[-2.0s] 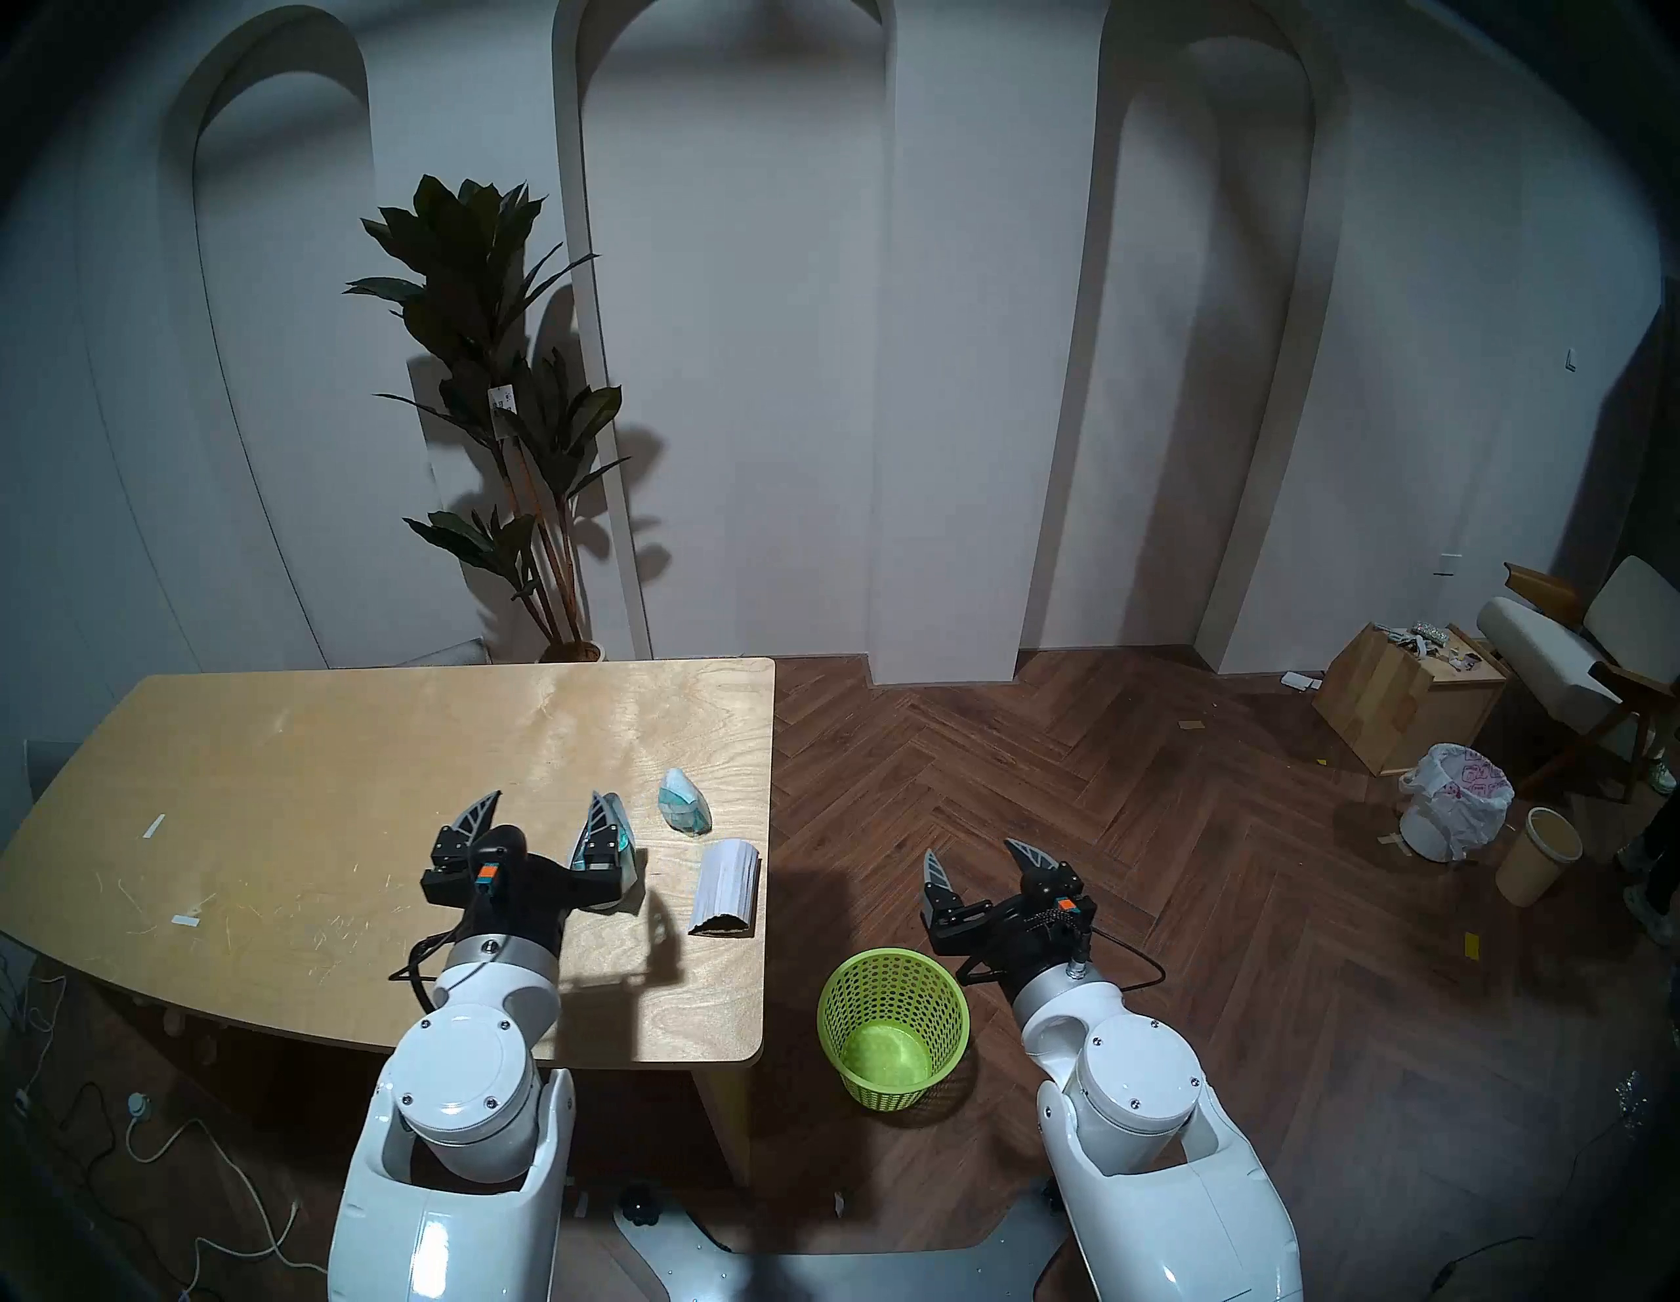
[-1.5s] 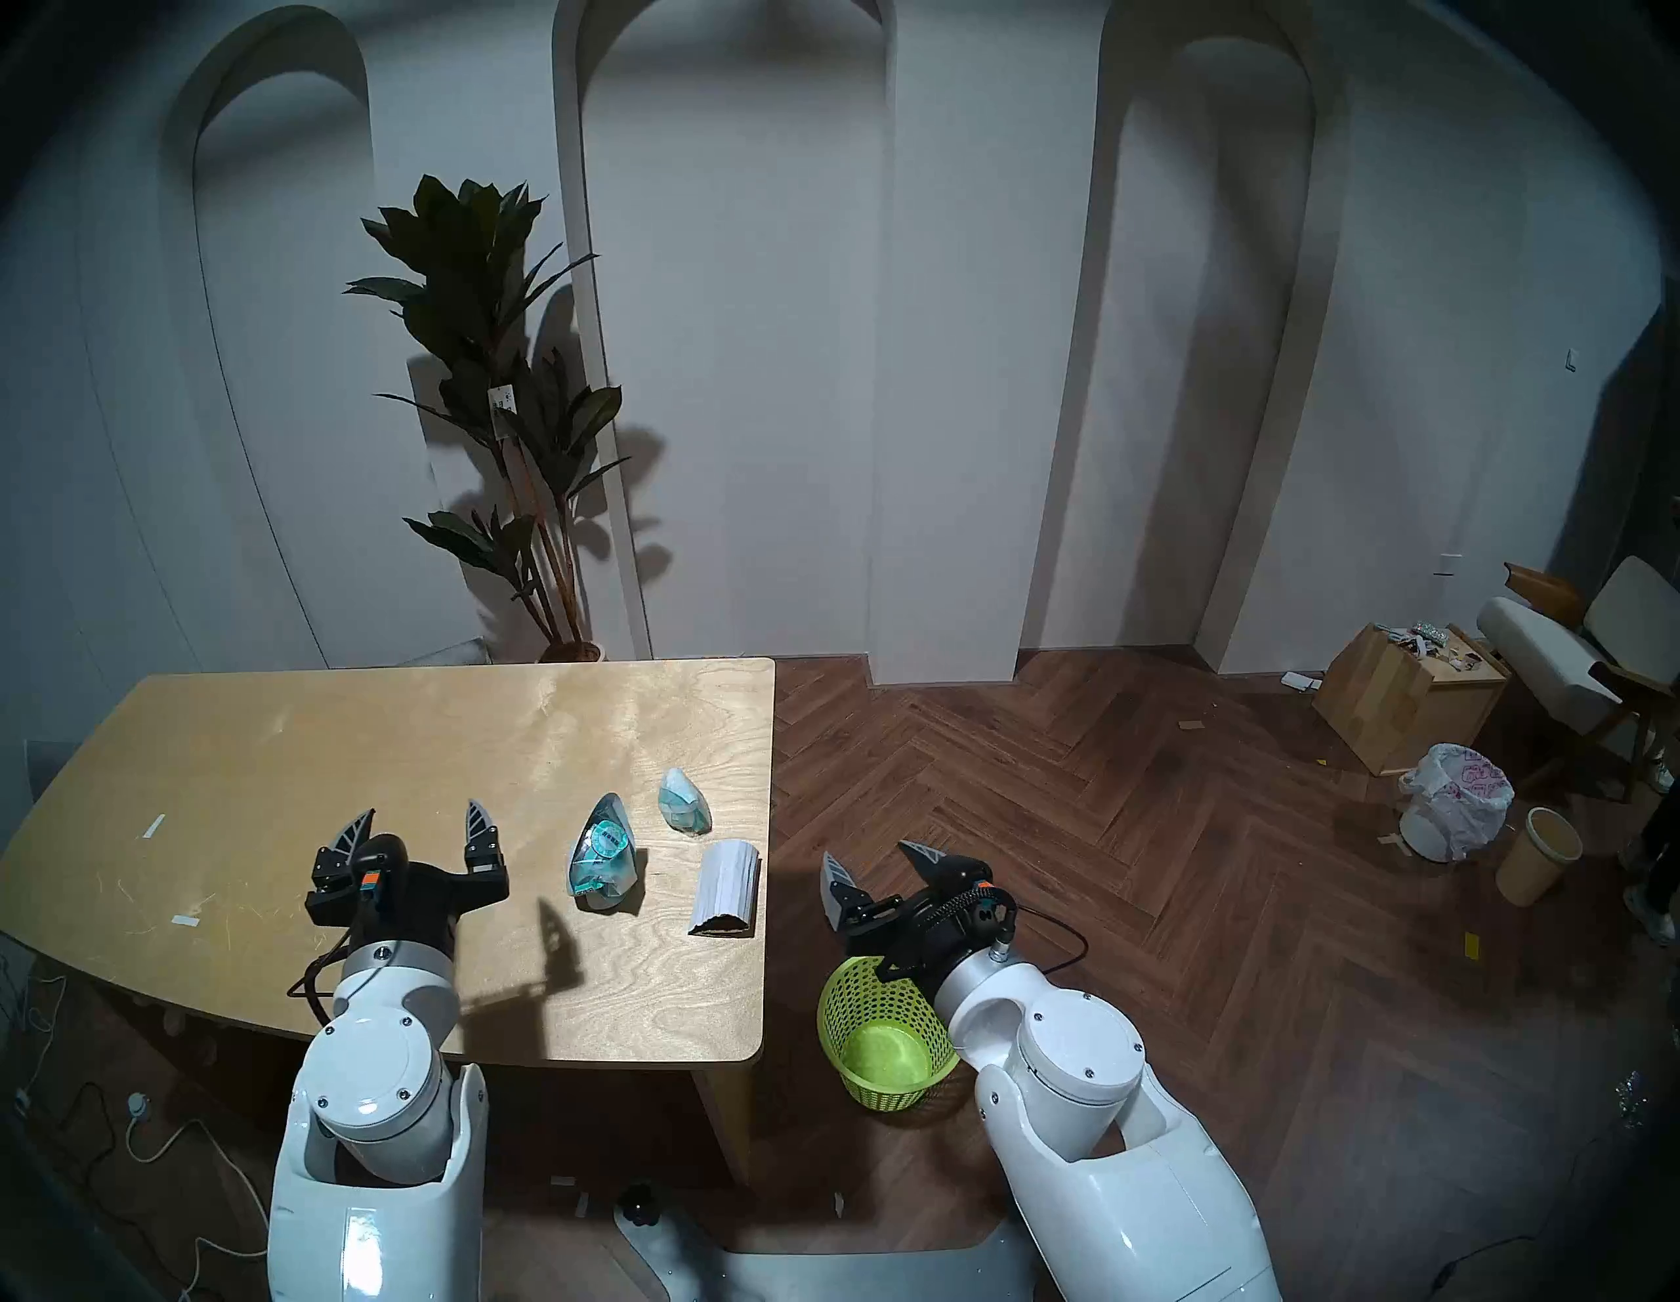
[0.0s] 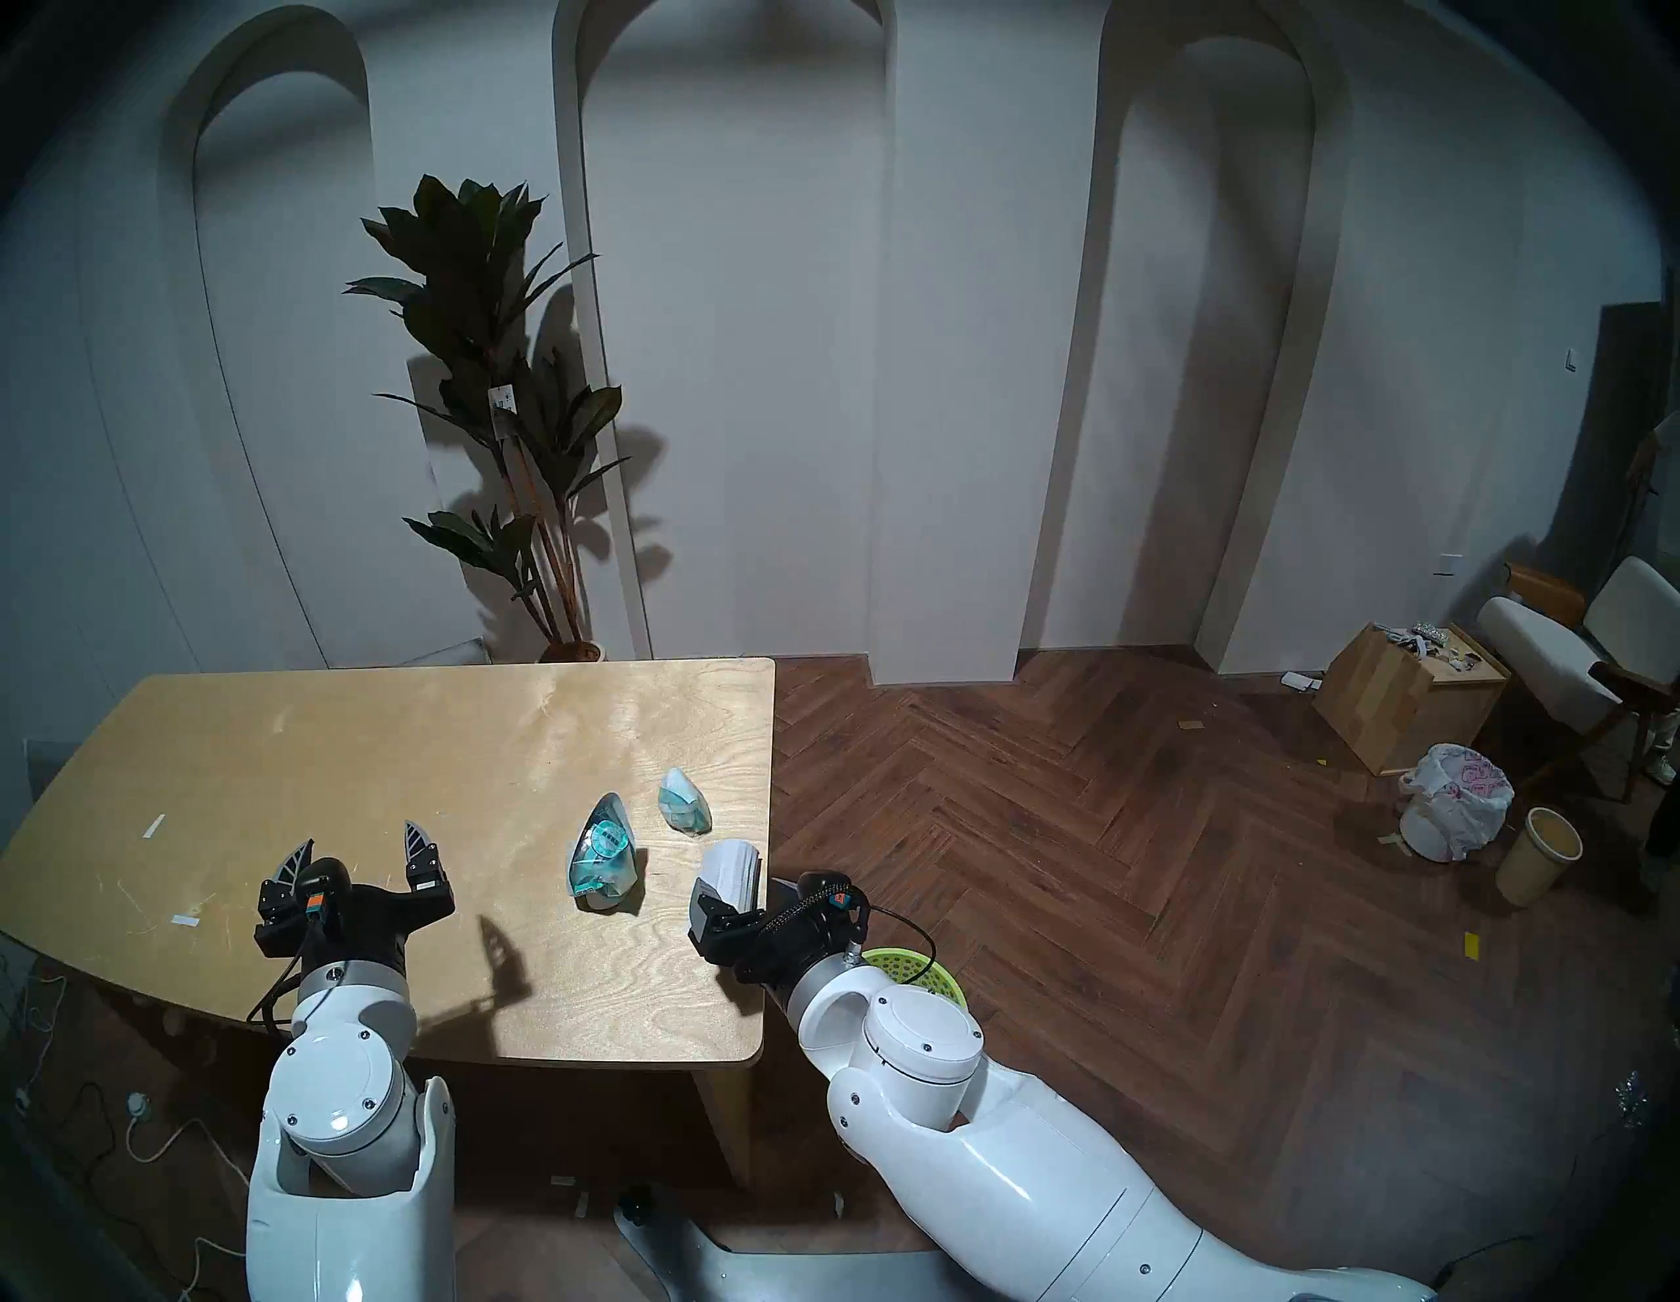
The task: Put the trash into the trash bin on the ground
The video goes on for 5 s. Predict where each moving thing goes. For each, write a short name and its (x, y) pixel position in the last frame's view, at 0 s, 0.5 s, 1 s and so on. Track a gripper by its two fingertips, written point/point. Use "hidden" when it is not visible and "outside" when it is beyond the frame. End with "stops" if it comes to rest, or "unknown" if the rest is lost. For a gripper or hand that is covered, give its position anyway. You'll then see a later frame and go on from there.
white folded paper packet: (725, 887) (725, 887) (725, 887) (725, 865) (745, 830) (848, 809) (874, 820) (900, 832) (899, 839) (894, 842) (882, 847)
robot's left gripper: (299, 852)/(393, 831) (291, 872)/(385, 849) (289, 882)/(381, 857) (286, 885)/(377, 859) (304, 877)/(396, 852) (281, 868)/(370, 843) (267, 853)/(355, 828) stops
robot's right gripper: (761, 886)/(690, 887) (756, 894)/(687, 894) (744, 878)/(673, 881) (739, 877)/(681, 880) (732, 817)/(724, 817) (839, 807)/(832, 807) (881, 831)/(876, 830) (896, 837)/(891, 836) (891, 841)/(886, 841) stops

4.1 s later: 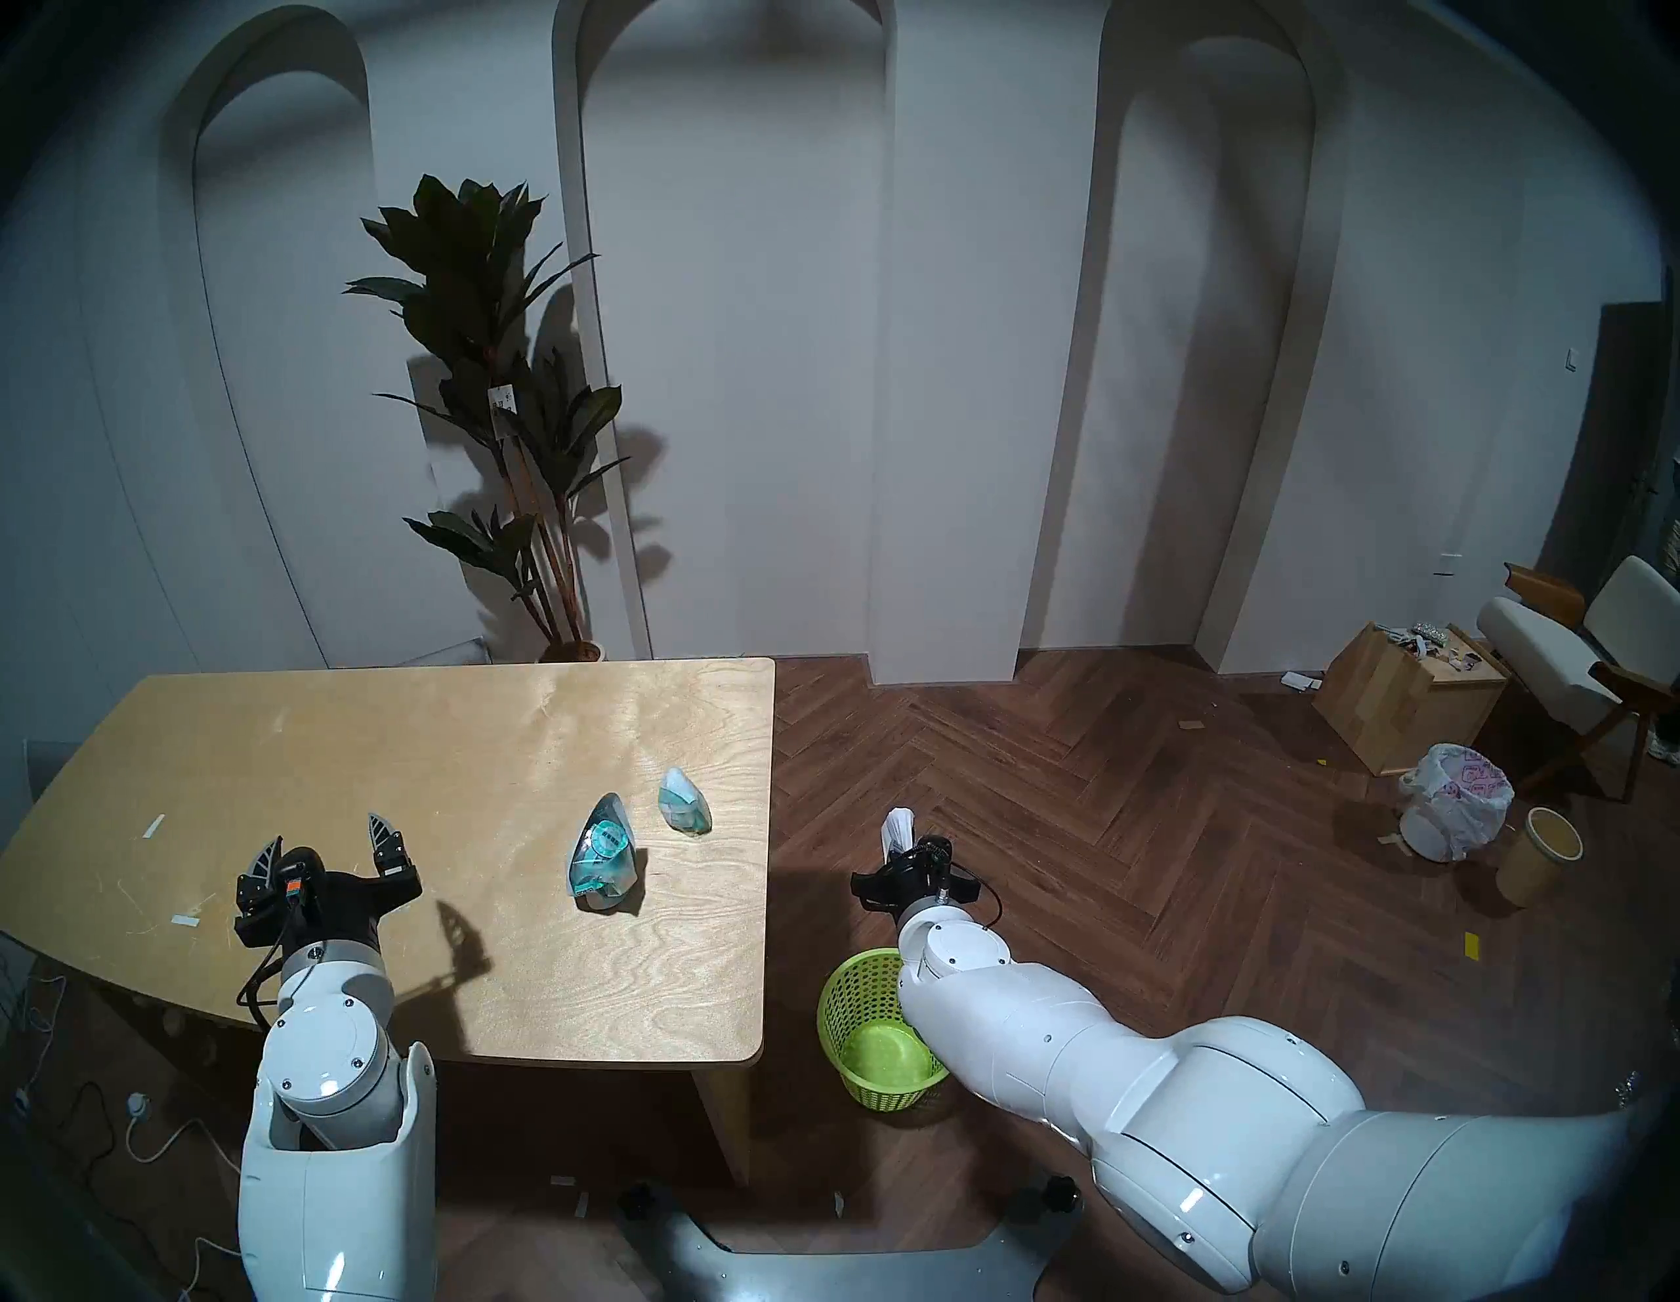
white folded paper packet: (898, 840) (893, 842) (879, 849) (862, 857) (861, 1026) (900, 1060) stops
robot's left gripper: (266, 849)/(355, 824) (267, 849)/(355, 824) (267, 849)/(355, 824) (267, 849)/(356, 824) (267, 849)/(356, 824) (267, 848)/(356, 824) (319, 826)/(410, 808) (401, 795)/(490, 786) (451, 795)/(536, 787) (487, 799)/(570, 789) (519, 839)/(599, 828)
robot's right gripper: (890, 844)/(884, 844) (885, 851)/(880, 851) (878, 839)/(873, 839) (879, 836)/(874, 836) (914, 840)/(856, 835) (942, 802)/(885, 792) (991, 777)/(933, 769) (1086, 752)/(1026, 746) (1144, 786)/(1082, 782) (1162, 799)/(1100, 796) (1172, 794)/(1109, 792)

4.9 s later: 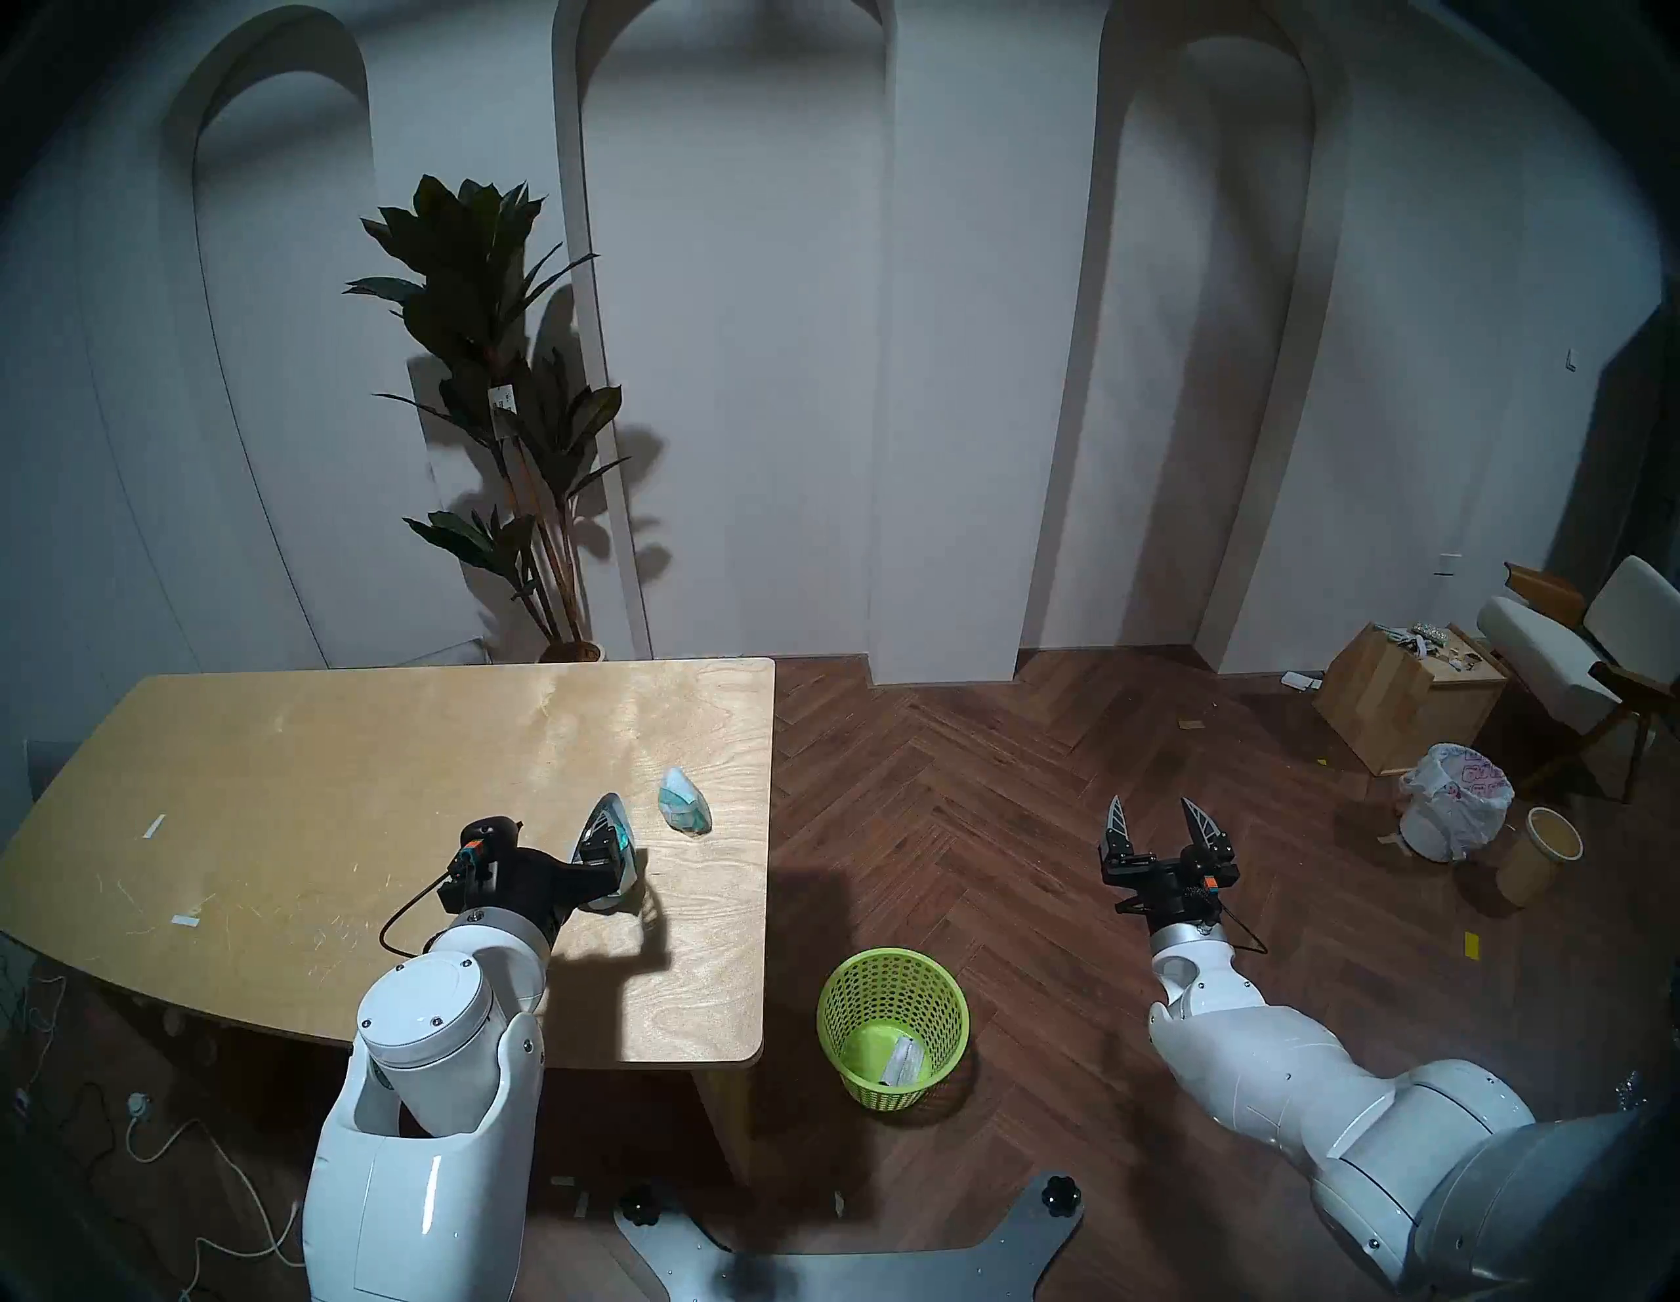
large shiny teal wrapper: (604, 856) (604, 856) (606, 855) (616, 848) (627, 826) (639, 764) (699, 728) (775, 725) (842, 731) (874, 732) (884, 732)
robot's left gripper: (514, 832)/(594, 820) (541, 855)/(620, 845) (563, 872)/(637, 864) (577, 854)/(650, 851) (619, 830)/(633, 830) (619, 751)/(634, 752) (693, 714)/(707, 716) (773, 723)/(786, 725) (833, 731)/(846, 734) (858, 737)/(870, 741) (862, 726)/(874, 729)
robot's right gripper: (1169, 796)/(1106, 795) (1182, 788)/(1119, 786) (1190, 787)/(1126, 783) (1204, 790)/(1141, 783) (1211, 801)/(1149, 790) (1217, 815)/(1155, 800) (1230, 833)/(1163, 815) (1243, 844)/(1173, 825) (1270, 848)/(1200, 827) (1287, 853)/(1218, 829) (1287, 853)/(1218, 828)

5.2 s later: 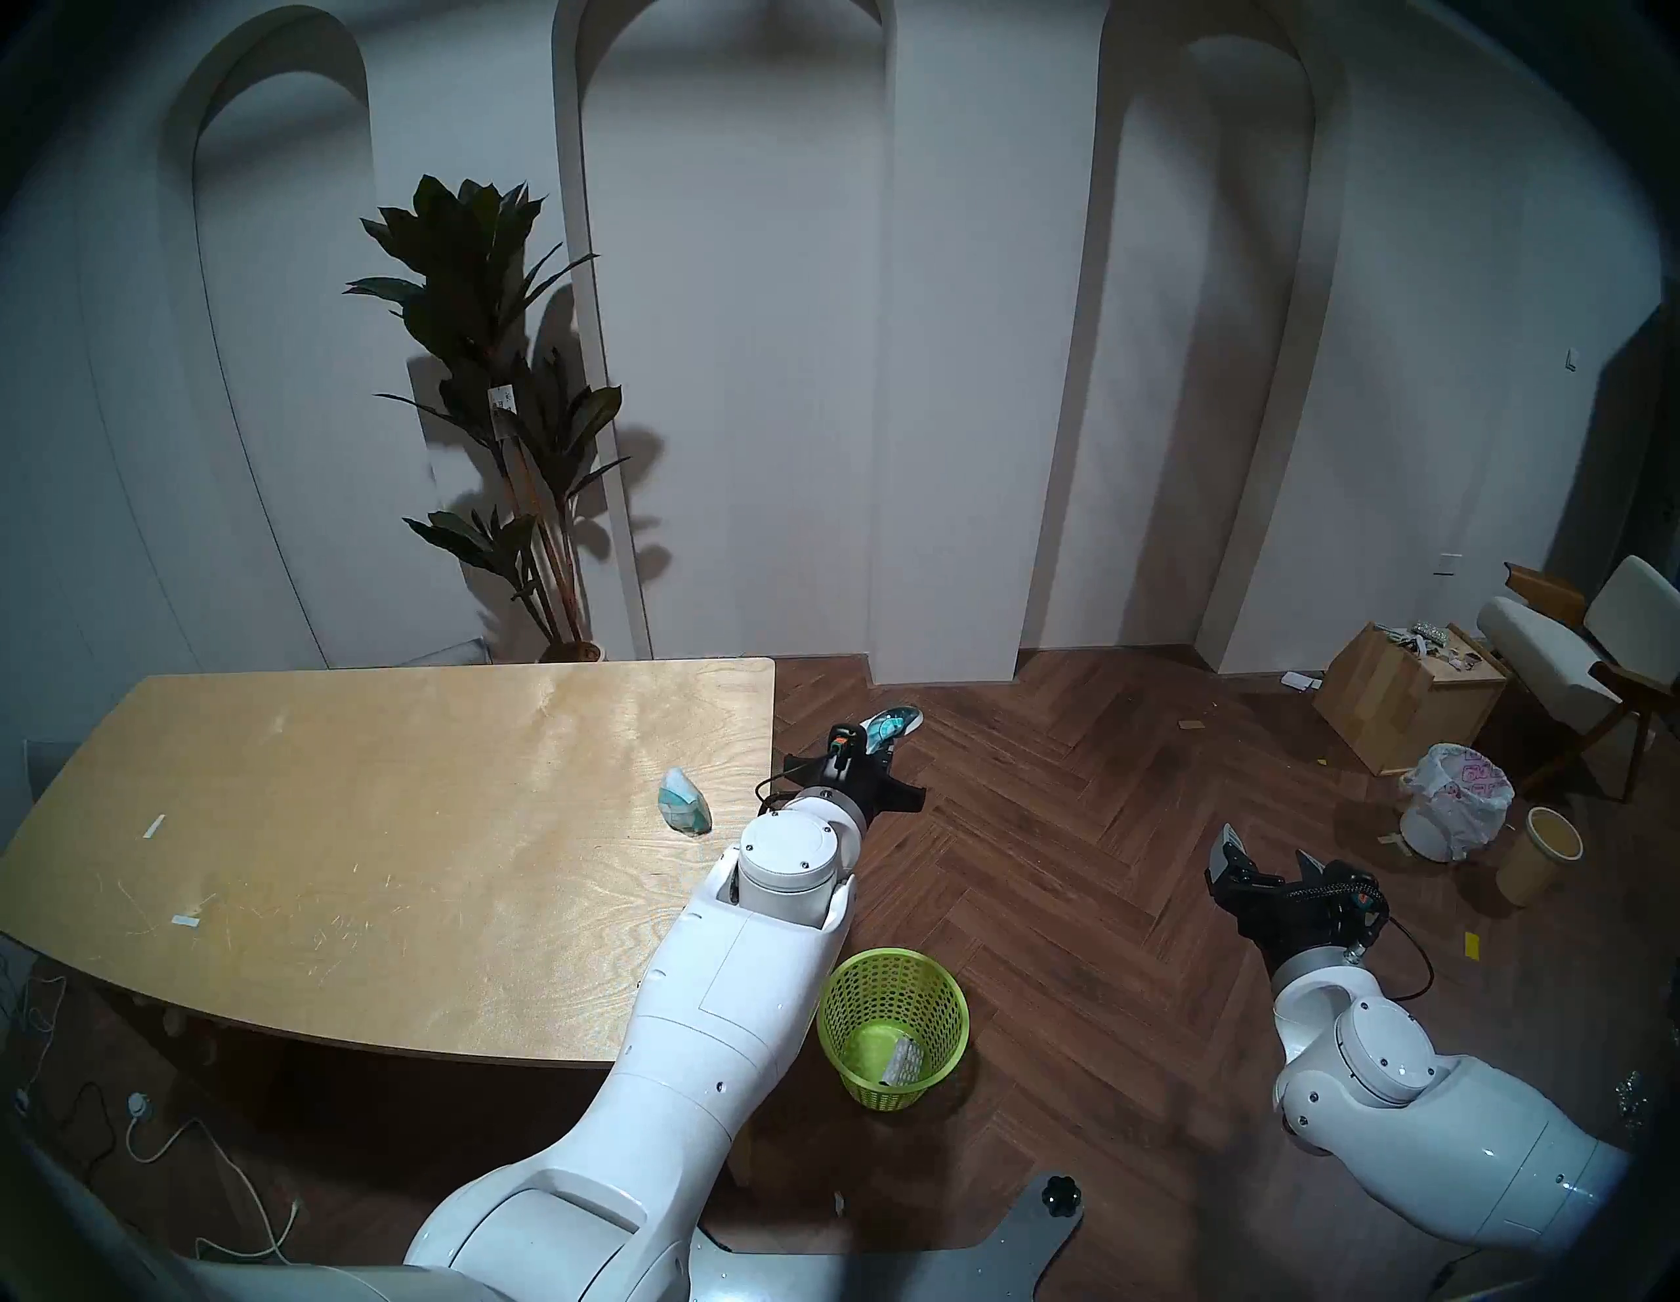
large shiny teal wrapper: (885, 732) (890, 740) (895, 743) (858, 1045) (887, 1068) stops
robot's left gripper: (866, 736)/(878, 739) (869, 745)/(882, 747) (862, 745)/(904, 754) (857, 743)/(913, 755) (846, 700)/(914, 714) (718, 634)/(790, 643) (534, 652)/(612, 653) (403, 689)/(485, 683) (356, 711)/(439, 703) (336, 715)/(419, 705) (325, 715)/(409, 705)
robot's right gripper: (1284, 847)/(1216, 823) (1283, 840)/(1215, 816) (1288, 839)/(1219, 814) (1287, 837)/(1218, 812) (1275, 837)/(1207, 815) (1171, 822)/(1104, 808) (1024, 791)/(957, 786) (910, 776)/(842, 777) (829, 774)/(760, 781) (772, 782)/(702, 793) (736, 785)/(667, 801)

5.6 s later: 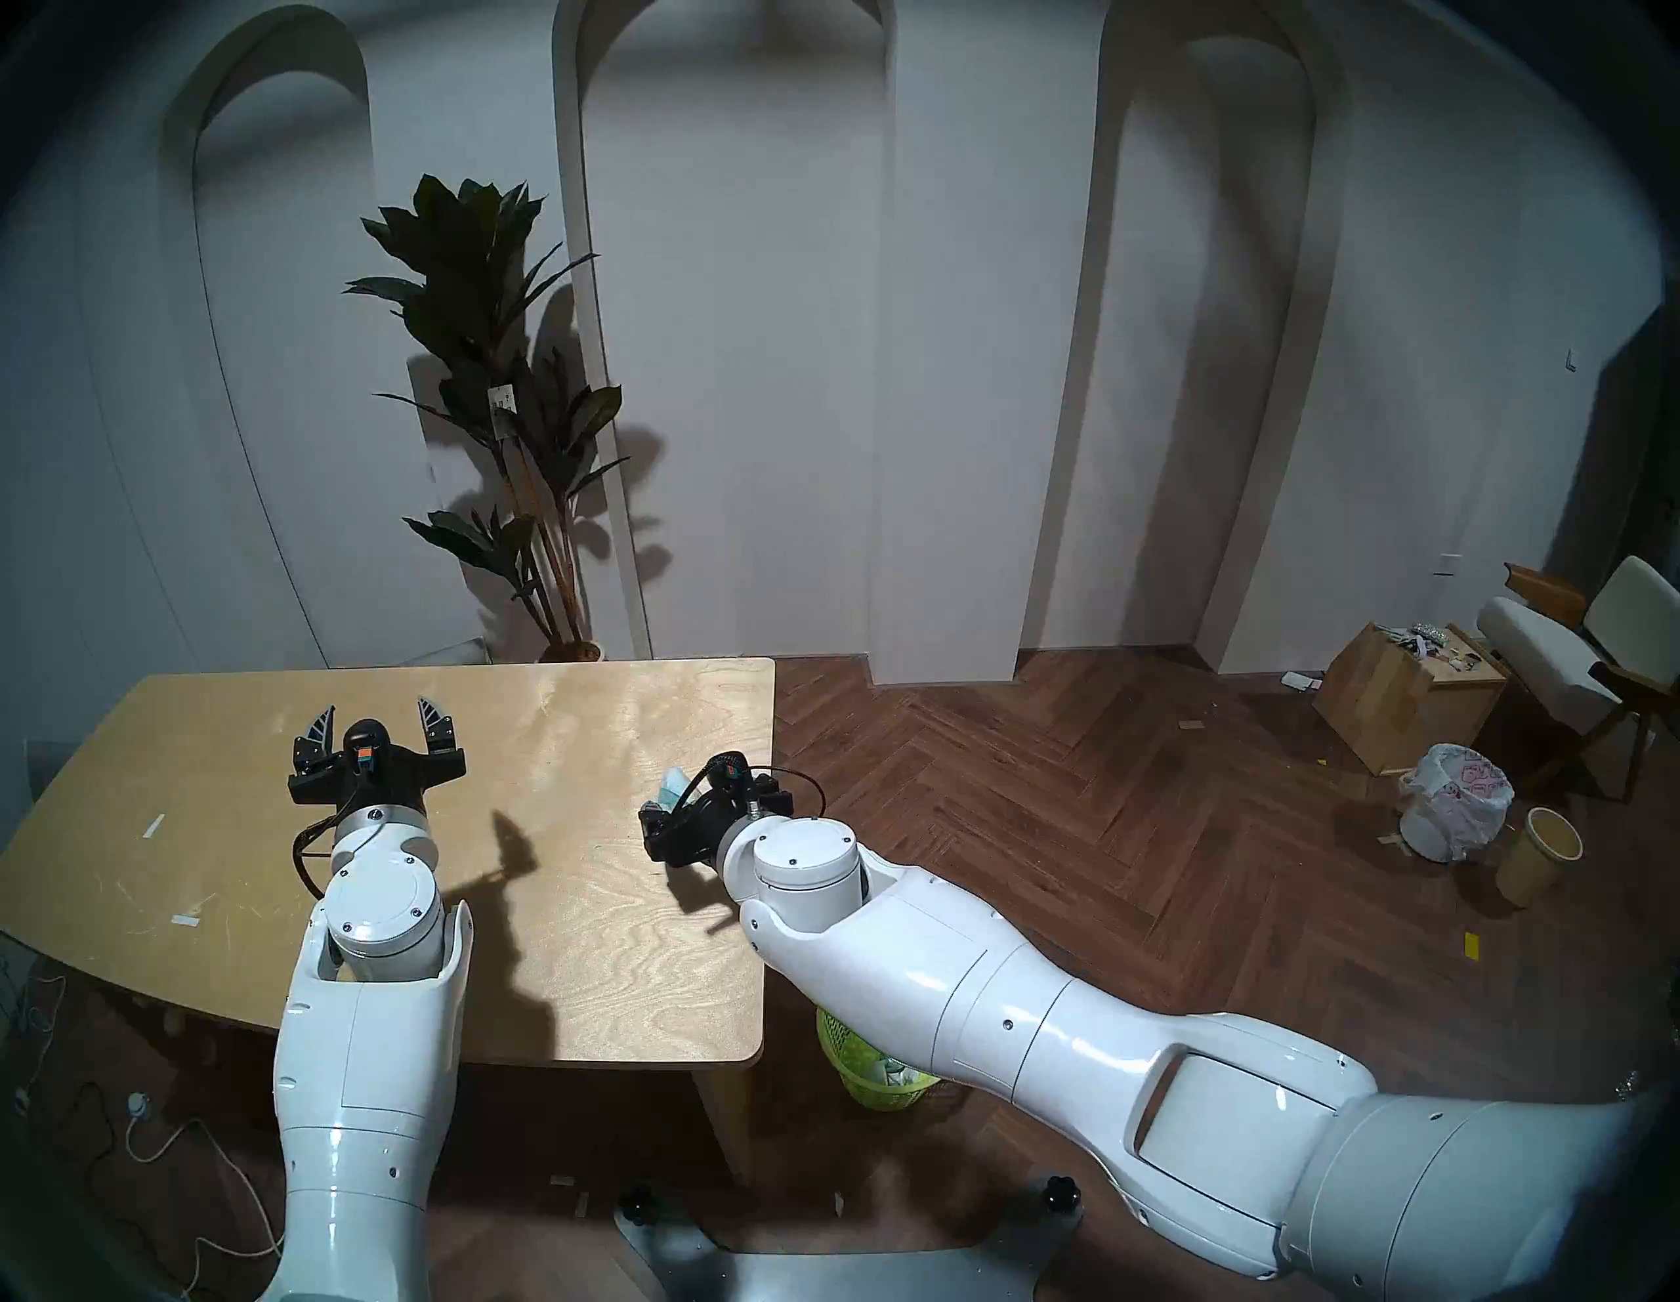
small pale blue wrapper: (682, 803) (679, 801) (685, 790) (747, 759) (805, 757) (840, 780) (874, 803) (872, 806) hidden (891, 1045) (874, 1047)
robot's left gripper: (318, 715)/(403, 704) (317, 714)/(402, 703) (318, 710)/(403, 700) (319, 700)/(405, 691) (319, 701)/(406, 692) (321, 709)/(410, 701) (325, 711)/(412, 702) (326, 710)/(414, 701) (327, 708)/(415, 700) (326, 707)/(415, 700) (391, 700)/(476, 698)
robot's right gripper: (707, 789)/(639, 810) (699, 798)/(634, 823) (674, 801)/(657, 808) (731, 768)/(726, 770) (824, 751)/(822, 751) (859, 794)/(856, 794) (865, 817)/(863, 817) (862, 819)/(860, 819) (887, 826)/(858, 828) (916, 830)/(863, 830) (915, 772)/(860, 772)

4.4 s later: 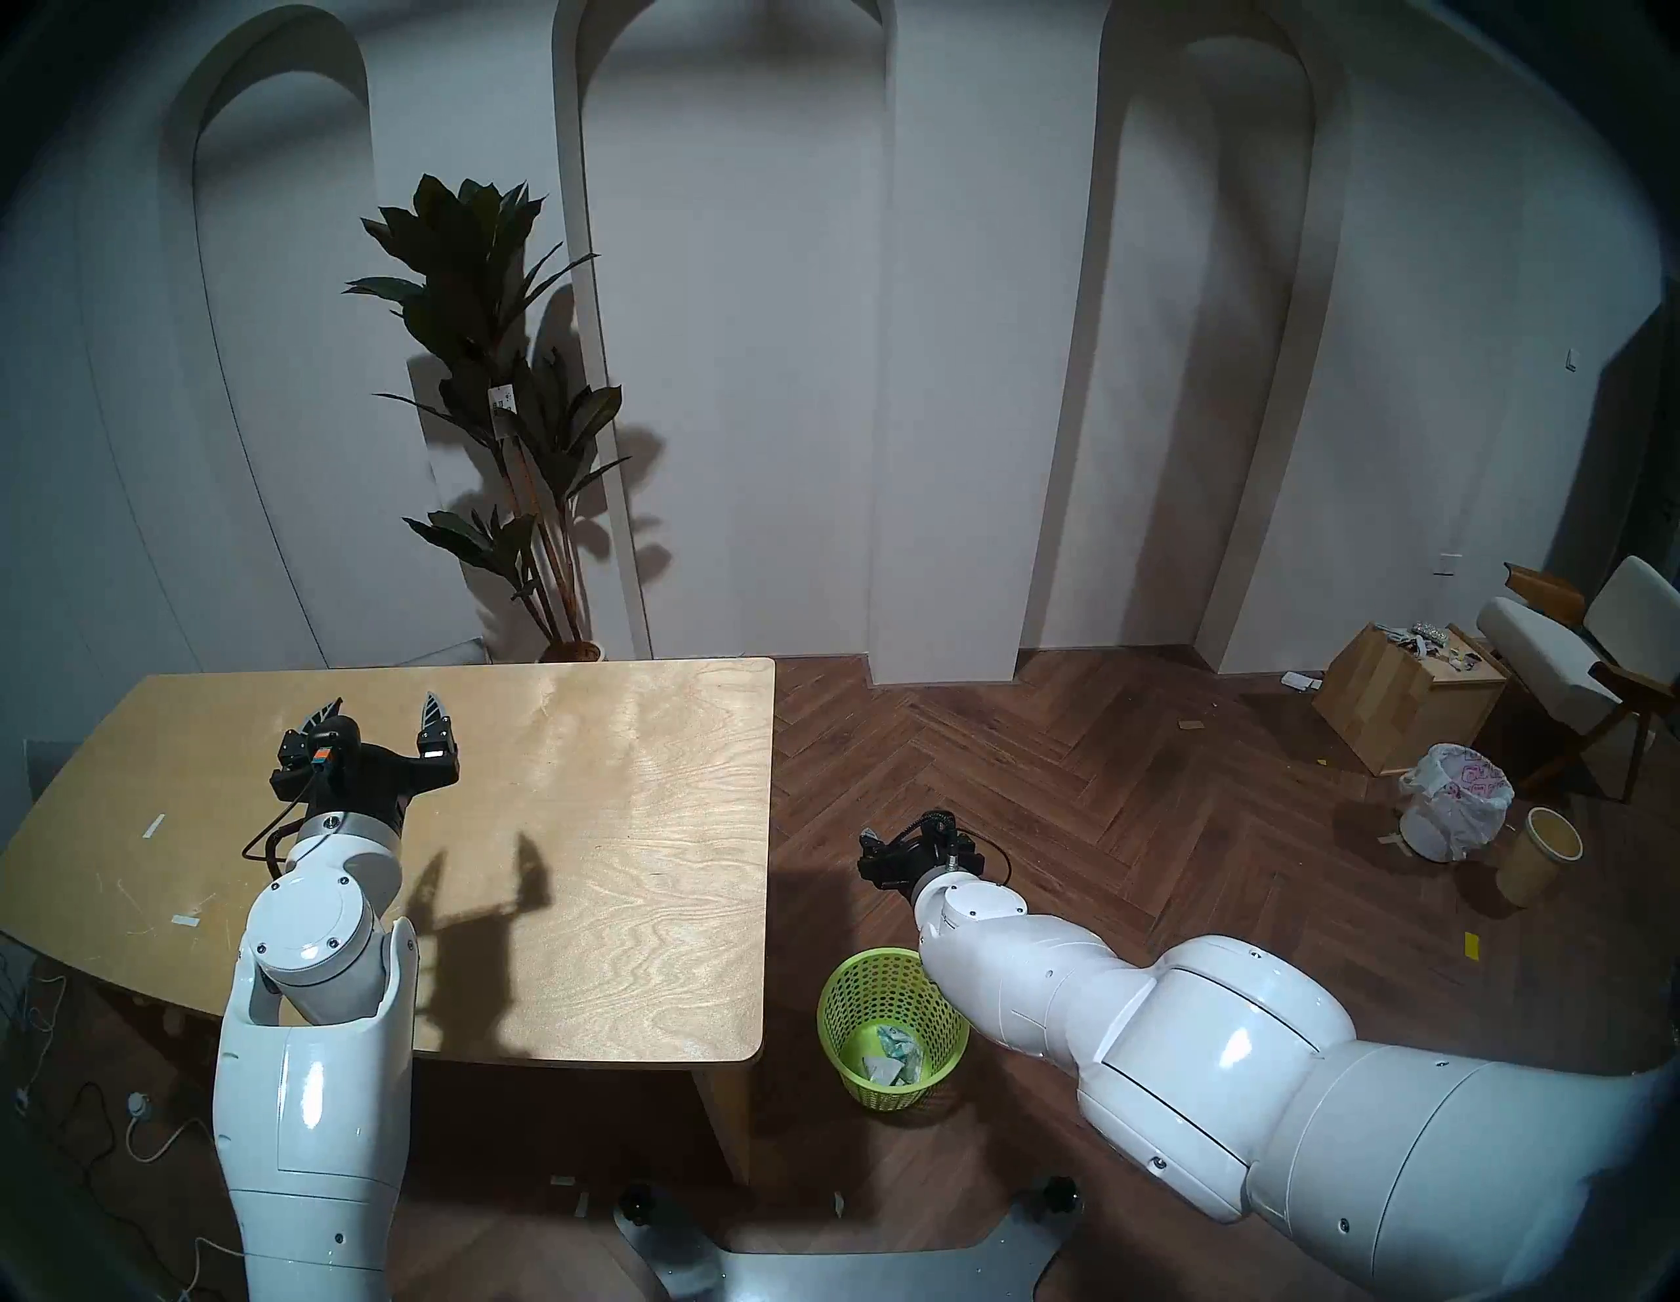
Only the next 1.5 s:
robot's left gripper: (327, 707)/(415, 700) (368, 701)/(455, 698) (475, 695)/(554, 697) (533, 682)/(607, 686)
robot's right gripper: (914, 831)/(860, 833) (916, 785)/(861, 785) (919, 736)/(864, 737) (923, 724)/(866, 728)

